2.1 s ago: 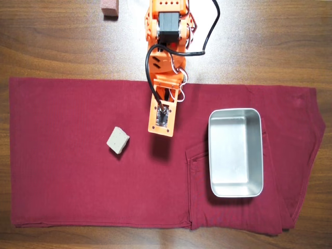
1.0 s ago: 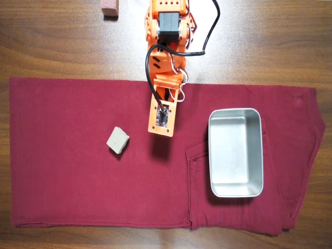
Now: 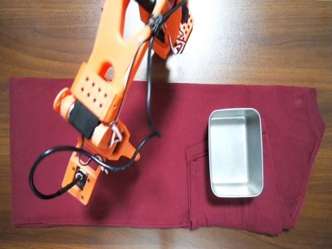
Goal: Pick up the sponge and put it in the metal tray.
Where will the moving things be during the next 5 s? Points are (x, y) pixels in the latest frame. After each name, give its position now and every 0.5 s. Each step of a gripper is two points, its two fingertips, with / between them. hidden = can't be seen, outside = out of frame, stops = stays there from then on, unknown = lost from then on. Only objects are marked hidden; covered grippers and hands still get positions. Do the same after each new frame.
gray sponge: hidden (118, 140) hidden (232, 152) (247, 157) hidden hidden (222, 129) stops
orange robot gripper: (105, 142)/(137, 158) (106, 137)/(124, 150) (148, 143)/(163, 147) (222, 155)/(240, 150) (236, 157)/(256, 150) (230, 151)/(273, 141) (202, 163)/(235, 156) (165, 174)/(170, 172) (161, 143)/(165, 143) (162, 123)/(166, 124) (161, 123)/(165, 124)

